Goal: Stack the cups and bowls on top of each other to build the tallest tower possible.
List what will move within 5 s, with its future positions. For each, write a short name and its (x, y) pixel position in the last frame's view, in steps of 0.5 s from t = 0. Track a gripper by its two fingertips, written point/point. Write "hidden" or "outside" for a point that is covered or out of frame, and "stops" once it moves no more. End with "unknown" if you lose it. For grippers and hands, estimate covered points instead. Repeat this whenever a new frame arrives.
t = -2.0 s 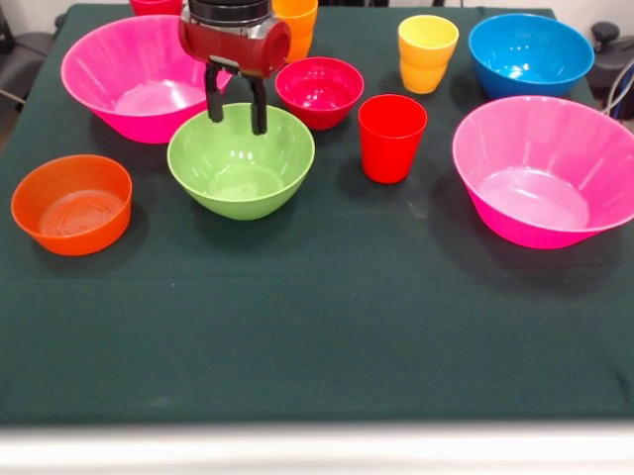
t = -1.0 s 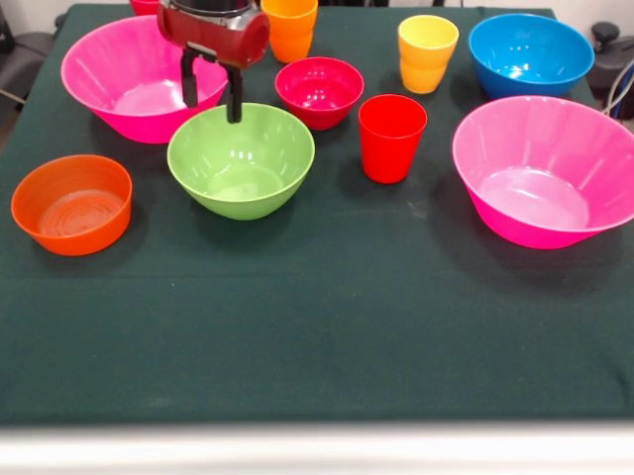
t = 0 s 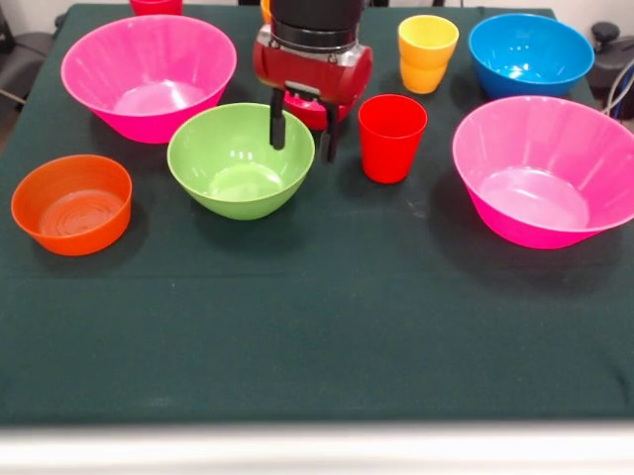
green bowl: (241, 160) (241, 160) (241, 160) (234, 161) (217, 167) (209, 178) (211, 195) (218, 203) (232, 214) (273, 239) (323, 251)
gripper: (323, 162)/(287, 152) (316, 184)/(281, 172) (315, 202)/(282, 190) (292, 207)/(279, 201) (274, 208)/(269, 206) (267, 225)/(262, 223) (273, 240)/(269, 239) (283, 248)/(279, 246) (296, 255)/(292, 253) (348, 277)/(344, 276) (396, 283)/(393, 282)

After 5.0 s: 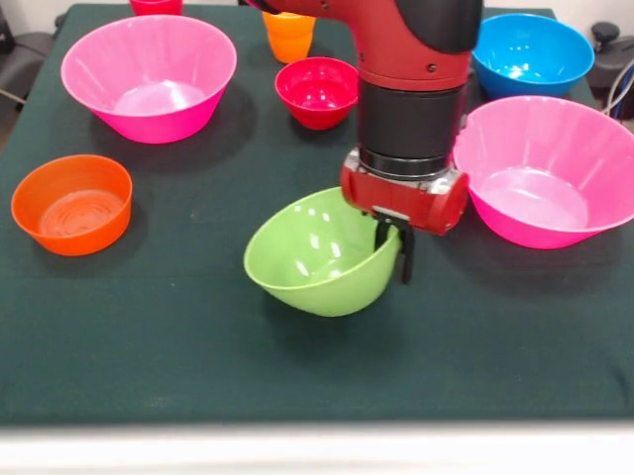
green bowl: (323, 251) (366, 259) (396, 259) (364, 248) (332, 246) (384, 247) (384, 256) stops
gripper: (396, 283)/(393, 282) (452, 284)/(424, 273) (473, 273)/(435, 257) (438, 241)/(403, 223) (397, 212)/(362, 193) (376, 195)/(359, 186) (365, 189)/(365, 189) (366, 193)/(336, 177) (327, 169)/(292, 149) (299, 111)/(268, 91) (311, 74)/(283, 55)

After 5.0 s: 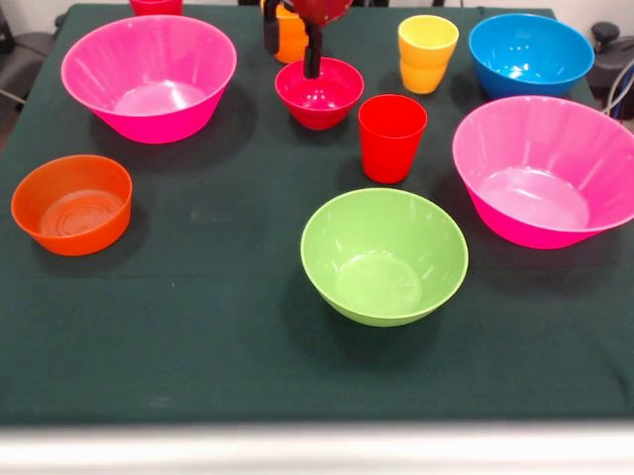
gripper: (309, 75)/(281, 56) (344, 64)/(316, 47) (388, 63)/(360, 48) (423, 64)/(394, 51) (449, 54)/(420, 43) (467, 41)/(437, 30) (481, 36)/(450, 25) (471, 31)/(442, 18) (459, 32)/(433, 17) (442, 57)/(418, 41) (427, 57)/(403, 39)

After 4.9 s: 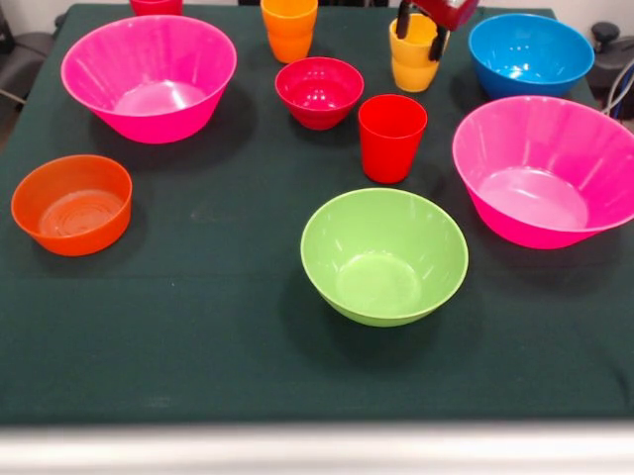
gripper: (427, 57)/(403, 39) (414, 45)/(414, 45) (413, 47)/(413, 47) (420, 57)/(395, 40) (414, 57)/(390, 39) (414, 57)/(390, 39) (414, 57)/(390, 39) (414, 57)/(390, 39) (429, 58)/(405, 41) (449, 68)/(424, 51) (456, 76)/(431, 58)

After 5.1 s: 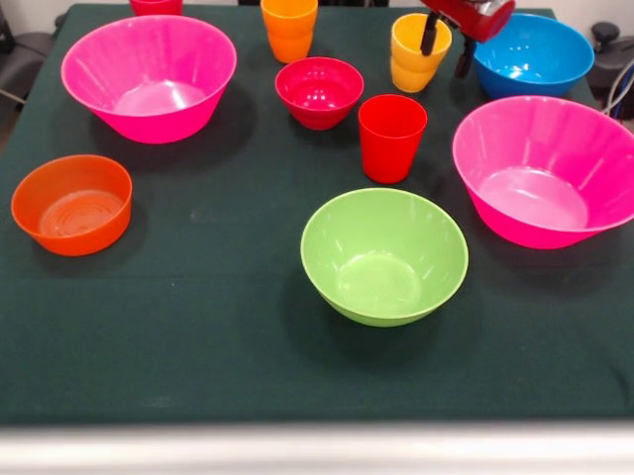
gripper: (456, 76)/(431, 58) (456, 76)/(432, 58) (455, 75)/(431, 57) (455, 63)/(431, 45) (430, 45)/(409, 26) (408, 53)/(388, 34) (401, 64)/(381, 46) (408, 65)/(388, 46) (421, 60)/(399, 42) (418, 58)/(396, 40) (420, 48)/(398, 30)

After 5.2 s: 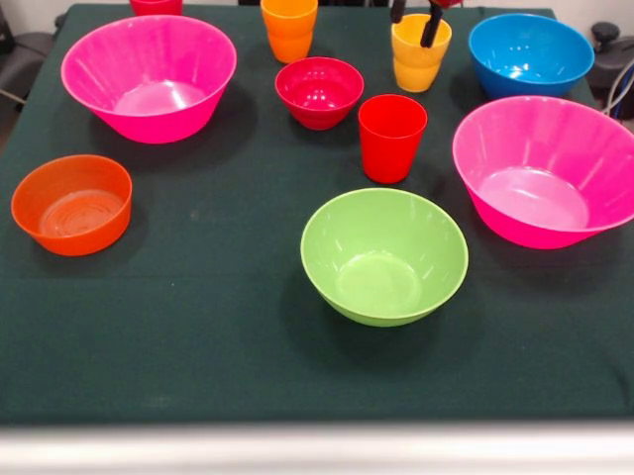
yellow cup: (419, 51) (419, 51) (419, 51) (419, 51) (419, 51) (418, 51) (408, 49) (397, 45) (395, 38) (384, 24) (359, 2)
gripper: (423, 43)/(401, 25) (424, 44)/(402, 25) (428, 45)/(406, 27) (431, 48)/(409, 30) (432, 53)/(410, 35) (425, 65)/(404, 46) (417, 78)/(401, 64) (414, 71)/(414, 71) (419, 65)/(419, 65) (392, 35)/(392, 35) (355, 2)/(355, 2)

